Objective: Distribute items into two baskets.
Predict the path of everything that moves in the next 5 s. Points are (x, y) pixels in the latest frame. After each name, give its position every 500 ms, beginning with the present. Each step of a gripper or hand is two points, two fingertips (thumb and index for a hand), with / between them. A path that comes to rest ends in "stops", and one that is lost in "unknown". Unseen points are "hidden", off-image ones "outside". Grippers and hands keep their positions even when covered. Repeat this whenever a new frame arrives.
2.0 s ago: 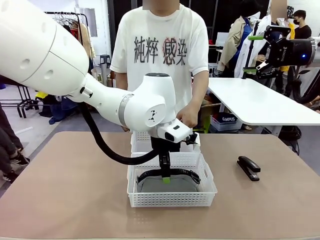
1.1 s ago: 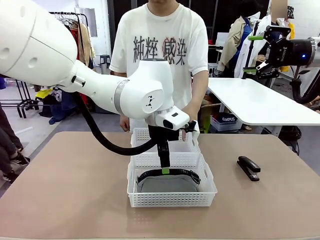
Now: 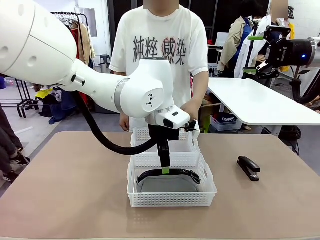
hand on the right: (179, 119)/(186, 133) (190, 120)/(193, 124) (190, 130)/(194, 133) (190, 130)/(193, 133) (190, 130)/(193, 133) (191, 130)/(194, 133) (192, 131)/(195, 134) (193, 131)/(195, 134) (193, 131)/(195, 134) (192, 131)/(195, 134) (195, 125)/(200, 129)
robot's left gripper: (166, 171)/(164, 155) (163, 149)/(158, 137) (150, 124)/(137, 118) (149, 121)/(136, 117) (147, 118)/(132, 118) (131, 74)/(114, 88) (111, 34)/(103, 60) (91, 26)/(91, 55) (86, 24)/(88, 54) stops

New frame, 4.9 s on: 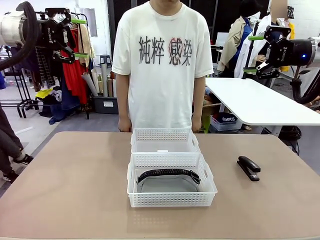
hand on the left: (130, 130)/(128, 134) (128, 130)/(126, 134) (122, 131)/(119, 134) (121, 131)/(119, 134) (123, 131)/(121, 134) (125, 131)/(122, 134) (127, 131)/(125, 134) (129, 131)/(126, 134) stops
hand on the right: (192, 130)/(194, 134) (209, 103)/(220, 111) (221, 119)/(243, 128) (218, 120)/(240, 131) (217, 120)/(238, 131) (215, 121)/(235, 133) (216, 121)/(235, 134) (218, 122)/(237, 135) stops
robot's right gripper: (244, 69)/(248, 39) (244, 69)/(248, 39) (244, 69)/(248, 39) (244, 69)/(248, 39) (241, 81)/(241, 53) (249, 99)/(236, 83) (263, 110)/(245, 106) (272, 128)/(252, 125) (272, 128)/(252, 125) (271, 134)/(251, 135) (278, 151)/(256, 154)

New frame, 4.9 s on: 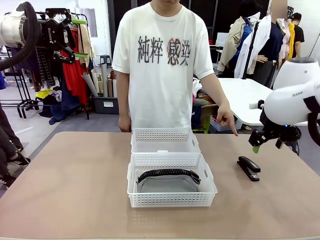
black stapler: (249, 168) (249, 168) (249, 168) (249, 168) (248, 168) (247, 166) (246, 149) (238, 122) (230, 95) (229, 85) (229, 87)
hand on the right: (218, 122)/(238, 136) (218, 123)/(237, 137) (219, 123)/(237, 137) (218, 124)/(236, 138) (218, 124)/(236, 138) (217, 123)/(235, 137) (217, 121)/(235, 135) (203, 125)/(214, 133) (190, 129)/(193, 132) (190, 128)/(192, 131) (184, 107)/(189, 114)
robot's right gripper: (277, 147)/(255, 151) (275, 160)/(253, 163) (269, 167)/(248, 170) (263, 169)/(244, 171) (256, 171)/(248, 171) (255, 169)/(248, 170) (254, 152)/(246, 151) (248, 120)/(240, 119) (239, 95)/(231, 94) (239, 86)/(230, 84) (238, 88)/(230, 86)

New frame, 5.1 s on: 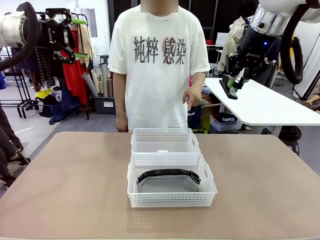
black stapler: (229, 87) (229, 87) (229, 87) (229, 87) (225, 89) (207, 94) (194, 102) (184, 110) (184, 111) (173, 122) (166, 132)
hand on the right: (183, 103)/(189, 110) (178, 108)/(184, 118) (177, 107)/(182, 118) (178, 107)/(183, 119) (179, 107)/(184, 118) (178, 107)/(182, 119) (178, 107)/(182, 119) (178, 106)/(182, 119) (178, 106)/(183, 119) stops
robot's right gripper: (238, 88)/(230, 86) (238, 88)/(230, 86) (238, 88)/(230, 86) (238, 88)/(230, 86) (235, 89)/(227, 88) (218, 93)/(212, 94) (203, 99)/(200, 103) (192, 106)/(192, 110) (192, 107)/(192, 112) (180, 118)/(180, 122) (171, 128)/(171, 132)

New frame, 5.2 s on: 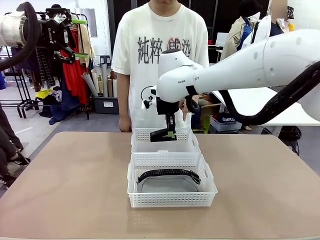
black stapler: (163, 136) (166, 143) (170, 146) (168, 147) stops
robot's right gripper: (170, 131)/(170, 135) (172, 138)/(172, 142) (176, 142)/(177, 145) (175, 143)/(175, 146) (174, 144)/(174, 147) (174, 141)/(174, 149) (172, 133)/(172, 142) (172, 131)/(172, 140) (172, 132)/(171, 140) (171, 127)/(162, 130) (174, 111)/(161, 102)

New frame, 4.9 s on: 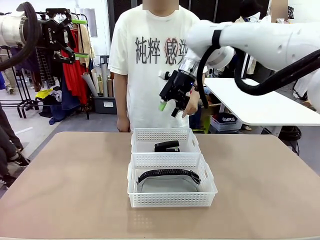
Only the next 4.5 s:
hand on the right: (182, 109)/(182, 118) (190, 127)/(193, 131) (191, 130)/(194, 133) stops
robot's right gripper: (173, 115)/(159, 108) (176, 107)/(162, 96) (170, 102)/(159, 86) (186, 57)/(186, 31) (212, 50)/(214, 24) (223, 51)/(225, 25) (228, 50)/(231, 23) stops

